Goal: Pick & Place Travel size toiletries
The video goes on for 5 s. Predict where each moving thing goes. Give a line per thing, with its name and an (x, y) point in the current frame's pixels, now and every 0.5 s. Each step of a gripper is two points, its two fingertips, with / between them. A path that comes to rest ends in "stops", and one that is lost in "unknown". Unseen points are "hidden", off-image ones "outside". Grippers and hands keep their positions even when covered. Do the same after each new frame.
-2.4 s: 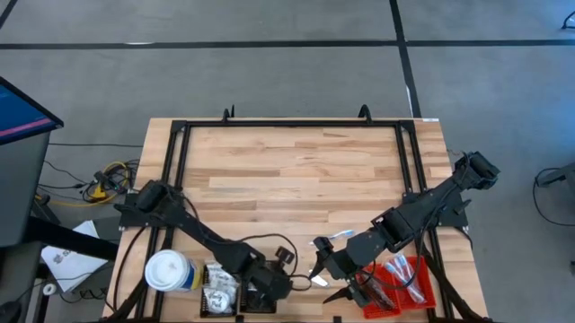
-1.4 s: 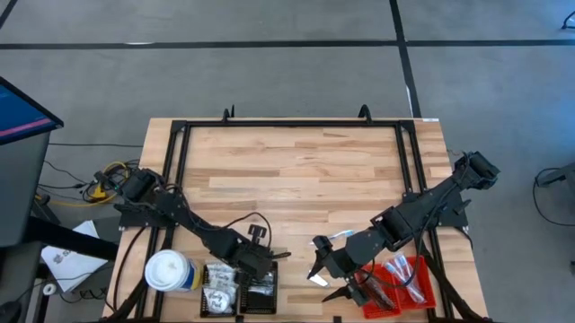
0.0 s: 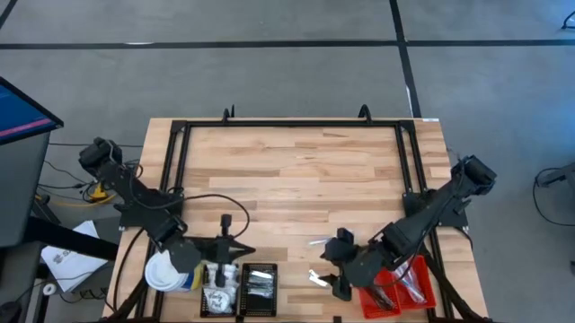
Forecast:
robot's right gripper: (318, 277)/(321, 257) (319, 292)/(325, 275) (324, 286)/(332, 270) (301, 318)/(301, 298) (307, 307)/(308, 296) (316, 297)/(316, 297) (321, 294)/(321, 294) (320, 282)/(320, 282) (320, 264)/(320, 264) (327, 266)/(330, 258) (328, 266)/(336, 251)

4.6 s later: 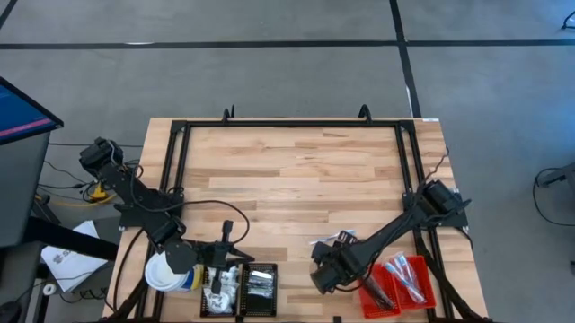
robot's right gripper: (327, 265)/(332, 254) (329, 265)/(337, 250) (325, 265)/(333, 250) (327, 266)/(334, 250) (328, 267)/(334, 253) (322, 260)/(323, 258) (294, 260)/(294, 260) (267, 273)/(267, 273) (263, 282)/(263, 282) stops

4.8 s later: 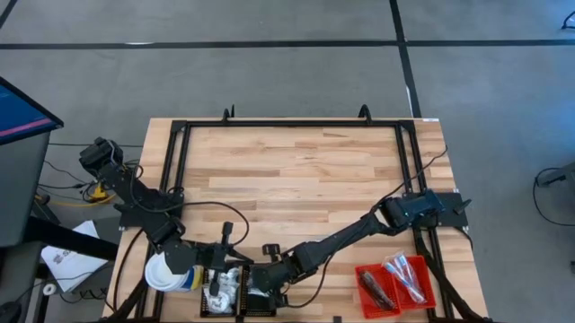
wrapped blue and white toothbrush: (332, 238) (332, 238) (332, 238) (332, 238) (332, 238) (332, 238) (332, 238) (332, 237) (332, 235) (332, 224) (309, 203)
robot's left gripper: (254, 262)/(254, 262) (254, 262)/(254, 262) (254, 262)/(254, 262) (259, 255)/(259, 255) (304, 238)/(304, 238) (323, 236)/(322, 247) (322, 233)/(322, 246) (319, 231)/(319, 243) (315, 233)/(315, 237) (316, 228)/(316, 229) (297, 212)/(297, 212)
robot's right gripper: (262, 279)/(262, 279) (260, 283)/(259, 275) (270, 270)/(270, 267) (310, 247)/(310, 246) (336, 216)/(336, 216) (340, 184)/(340, 184) (351, 212)/(347, 194) (351, 218)/(345, 193) stops

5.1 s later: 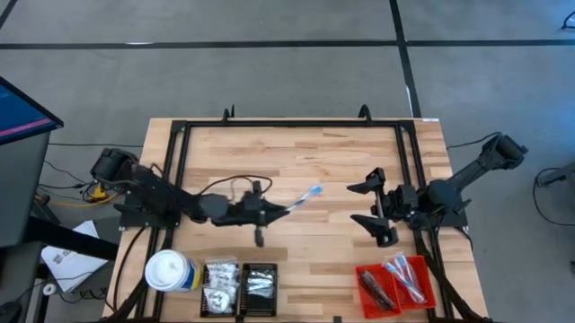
wrapped blue and white toothbrush: (303, 199) (289, 212) (279, 220) (279, 220) (279, 220) (278, 221) (278, 220) (312, 223) (367, 251) (396, 266) (408, 272)
robot's left gripper: (291, 210)/(291, 211) (273, 228)/(273, 228) (272, 230)/(271, 231) (272, 230)/(272, 231) (272, 230)/(272, 231) (272, 229)/(271, 232) (272, 227)/(270, 236) (260, 215)/(259, 236) (255, 211)/(254, 230) stops
robot's right gripper: (350, 216)/(347, 189) (309, 215)/(310, 190) (273, 236)/(275, 209) (274, 238)/(275, 213) (274, 231)/(275, 218) (274, 226)/(274, 224) (275, 223)/(275, 222) (307, 223)/(308, 222) (366, 257)/(366, 256) (412, 272)/(412, 272) (415, 276)/(416, 276)

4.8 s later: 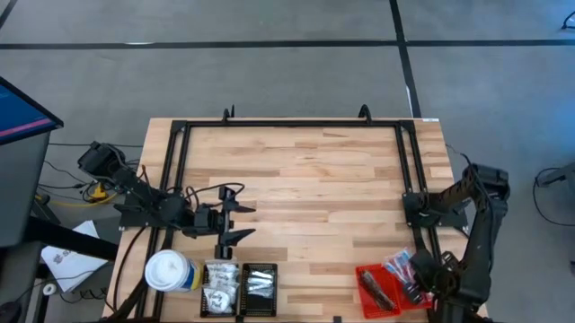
robot's left gripper: (256, 212)/(255, 230) (256, 212)/(255, 230) (256, 212)/(255, 230) (266, 220)/(265, 238) (251, 213)/(250, 229) (243, 195)/(244, 211) (239, 187)/(241, 201) (230, 185)/(232, 198) (225, 185)/(227, 198) (225, 192)/(224, 206) (225, 184)/(227, 197)
robot's right gripper: (418, 274)/(419, 273) (413, 276)/(415, 274) (415, 276)/(427, 267) (365, 255)/(373, 240) (329, 238)/(333, 222) (332, 201)/(334, 187) (347, 184)/(350, 171) (352, 182)/(355, 170) (352, 181)/(355, 170) (353, 174)/(356, 167) (353, 174)/(356, 167)

